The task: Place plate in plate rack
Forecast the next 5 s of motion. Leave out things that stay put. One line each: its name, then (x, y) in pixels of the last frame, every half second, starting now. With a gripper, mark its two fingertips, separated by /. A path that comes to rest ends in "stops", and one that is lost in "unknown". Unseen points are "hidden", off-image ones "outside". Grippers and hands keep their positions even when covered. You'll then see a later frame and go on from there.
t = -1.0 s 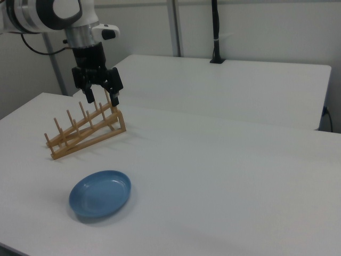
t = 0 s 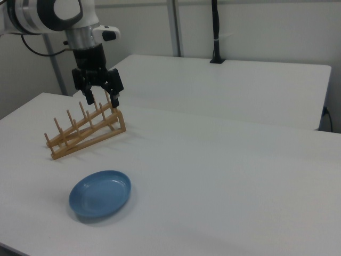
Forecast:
blue plate: (100, 194) (100, 194) (100, 194) (100, 194) (102, 193) (105, 177) (103, 147) (91, 118) (79, 89) (74, 82) (75, 92)
gripper: (116, 107)/(93, 105) (127, 130)/(100, 129) (141, 167)/(114, 170) (140, 190)/(125, 191) (136, 195)/(130, 195) (139, 179)/(137, 179) (129, 137)/(128, 137) (106, 96)/(104, 97) (89, 75)/(88, 75) (86, 72)/(85, 72) (84, 83)/(84, 84)

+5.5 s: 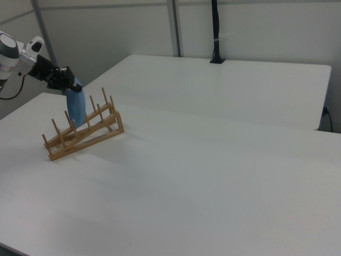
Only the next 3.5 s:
blue plate: (76, 103) (76, 105) (77, 108) stops
gripper: (81, 89)/(80, 90) (83, 85)/(74, 91) (78, 77)/(66, 85) (73, 74)/(59, 78) (92, 78)/(74, 80) (106, 89)/(85, 88) (120, 96)/(97, 94) (124, 101)/(101, 98)

